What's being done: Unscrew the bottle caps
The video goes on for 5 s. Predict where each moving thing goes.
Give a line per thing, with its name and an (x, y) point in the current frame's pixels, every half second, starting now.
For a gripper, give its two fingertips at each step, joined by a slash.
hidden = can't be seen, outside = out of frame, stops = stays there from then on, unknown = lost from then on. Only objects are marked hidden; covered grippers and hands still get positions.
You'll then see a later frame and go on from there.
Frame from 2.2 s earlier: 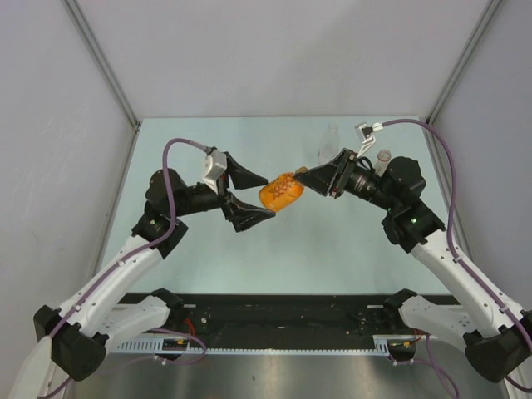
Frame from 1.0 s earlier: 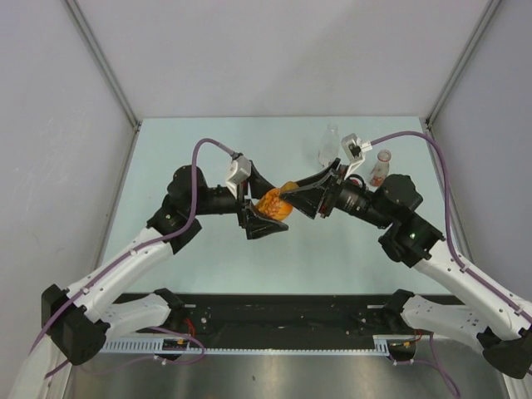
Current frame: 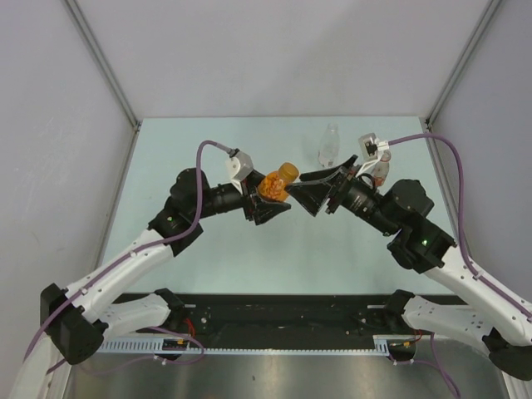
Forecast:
orange juice bottle: (274, 185) (276, 188) (277, 190) (276, 190) (274, 193) (274, 205) (280, 227) (284, 237) (283, 238) (283, 236) (284, 228)
orange bottle cap: (288, 171) (288, 172) (286, 172) (285, 171) (285, 176) (292, 190) (300, 216) (306, 229) (305, 231) (305, 229) (304, 218)
robot's left gripper: (283, 186)/(291, 205) (278, 184)/(294, 202) (271, 183)/(291, 199) (271, 183)/(290, 199) (271, 186)/(289, 204) (289, 203)/(293, 226) (299, 238)/(284, 258) (295, 253)/(276, 264) (293, 255)/(274, 265) (294, 251)/(275, 261) (298, 243)/(279, 253)
robot's right gripper: (286, 185)/(300, 175) (286, 172)/(303, 172) (284, 171)/(297, 172) (282, 171)/(292, 172) (282, 175)/(291, 174) (285, 191)/(291, 181) (294, 227)/(291, 209) (300, 242)/(294, 222) (300, 244)/(294, 224) (298, 247)/(291, 219) (294, 252)/(286, 215)

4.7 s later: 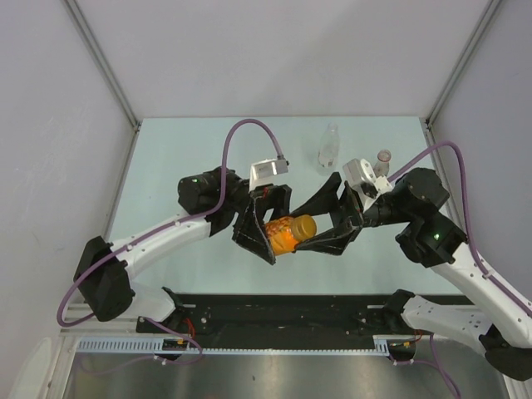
orange juice bottle: (283, 234) (284, 224) (271, 195) (266, 175) (265, 180) (267, 183) (268, 185) (268, 185) (271, 208) (274, 237) (273, 239)
orange bottle cap: (305, 227) (303, 214) (284, 179) (276, 155) (275, 160) (276, 163) (277, 164) (278, 165) (287, 191) (299, 227) (307, 242)
robot's left gripper: (295, 249)/(276, 259) (299, 237)/(280, 249) (293, 197)/(287, 222) (269, 168)/(283, 184) (265, 174)/(284, 190) (266, 176)/(285, 192) (268, 178)/(287, 195) (268, 178)/(287, 195) (284, 199)/(289, 224) (294, 246)/(278, 268) (291, 251)/(270, 272)
robot's right gripper: (294, 246)/(288, 218) (294, 253)/(286, 211) (300, 245)/(301, 206) (301, 180)/(319, 162) (278, 165)/(300, 158) (274, 163)/(292, 158) (275, 162)/(285, 159) (273, 165)/(283, 161) (280, 192)/(284, 179) (296, 241)/(291, 222) (309, 261)/(301, 242)

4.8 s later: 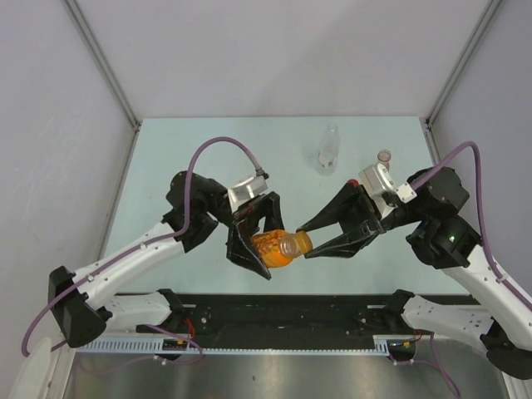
orange juice bottle: (274, 248) (273, 219) (251, 175) (222, 171) (218, 177) (219, 179) (221, 180) (222, 180) (245, 184) (271, 215) (272, 214)
orange bottle cap: (304, 243) (314, 239) (306, 165) hidden (313, 207) (312, 212) stops
robot's left gripper: (292, 256)/(272, 274) (290, 224)/(276, 247) (262, 177)/(269, 194) (224, 176)/(242, 182) (219, 182)/(238, 188) (221, 185)/(239, 190) (222, 185)/(240, 191) (223, 186)/(241, 191) (246, 190)/(261, 199) (284, 220)/(285, 239) (285, 215)/(286, 236)
robot's right gripper: (304, 253)/(297, 233) (314, 247)/(309, 228) (303, 168)/(315, 163) (309, 188)/(320, 186) (309, 205)/(320, 203) (307, 213)/(318, 212) (306, 213)/(318, 211) (303, 206)/(323, 204) (291, 174)/(312, 167) (277, 193)/(292, 182) (272, 206)/(284, 194)

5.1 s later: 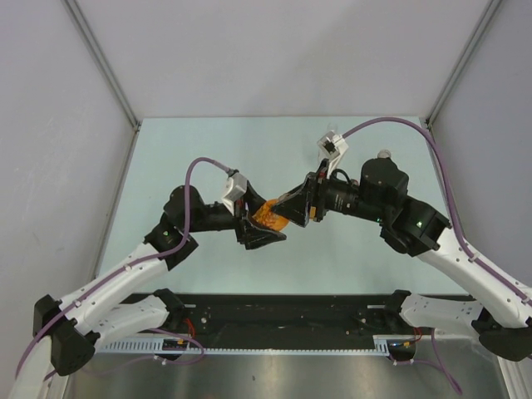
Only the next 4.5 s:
orange juice bottle: (272, 214) (272, 214) (290, 195) (322, 191) (342, 209) stops
robot's left gripper: (284, 215)/(286, 236) (283, 214)/(285, 234) (251, 188)/(272, 208) (221, 195)/(249, 201) (221, 198)/(249, 204) (221, 201)/(248, 206) (222, 202)/(250, 207) (223, 202)/(250, 208) (222, 202)/(250, 207) (212, 200)/(241, 201)
robot's right gripper: (272, 207)/(284, 195) (275, 204)/(283, 198) (292, 186)/(303, 181) (323, 177)/(337, 176) (339, 196)/(351, 197) (337, 194)/(348, 196) (338, 194)/(349, 197) (336, 196)/(356, 200) (326, 188)/(353, 191) (319, 211)/(349, 206)

